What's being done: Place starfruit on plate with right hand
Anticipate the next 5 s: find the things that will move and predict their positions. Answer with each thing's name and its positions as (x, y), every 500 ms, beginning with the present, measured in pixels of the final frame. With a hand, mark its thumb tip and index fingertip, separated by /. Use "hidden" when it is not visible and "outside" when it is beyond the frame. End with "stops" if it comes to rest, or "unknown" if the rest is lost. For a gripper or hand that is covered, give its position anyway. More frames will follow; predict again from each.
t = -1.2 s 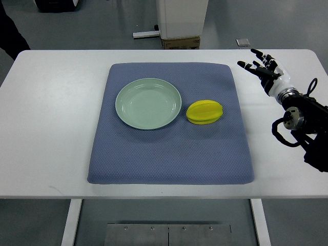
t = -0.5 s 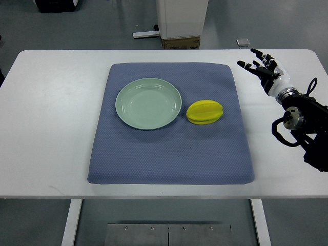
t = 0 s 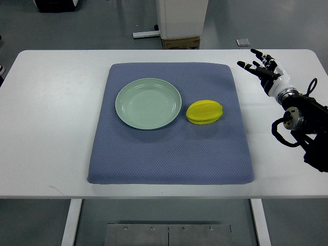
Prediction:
yellow starfruit: (204, 112) (204, 112) (204, 112) (204, 112) (204, 112) (204, 112) (205, 112) (205, 107) (192, 91) (161, 79) (146, 90)
right robot hand: (238, 63)/(251, 50) (238, 63)/(252, 50) (232, 63)/(245, 48) (209, 82)/(211, 56) (196, 107)/(187, 77) (196, 122)/(184, 93) (202, 125)/(190, 100) (204, 118)/(195, 96) (189, 101)/(181, 78) (159, 89)/(150, 67) (144, 100)/(133, 79)

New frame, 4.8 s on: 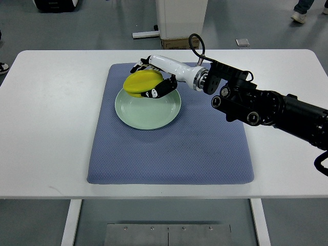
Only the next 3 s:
yellow starfruit: (143, 84) (148, 96) (151, 105) (158, 109) stops
right robot hand: (141, 94)/(131, 72) (147, 107)/(135, 86) (151, 116)/(137, 96) (151, 118)/(136, 91) (156, 91)/(150, 60) (189, 65)/(196, 40) (212, 57)/(225, 41)

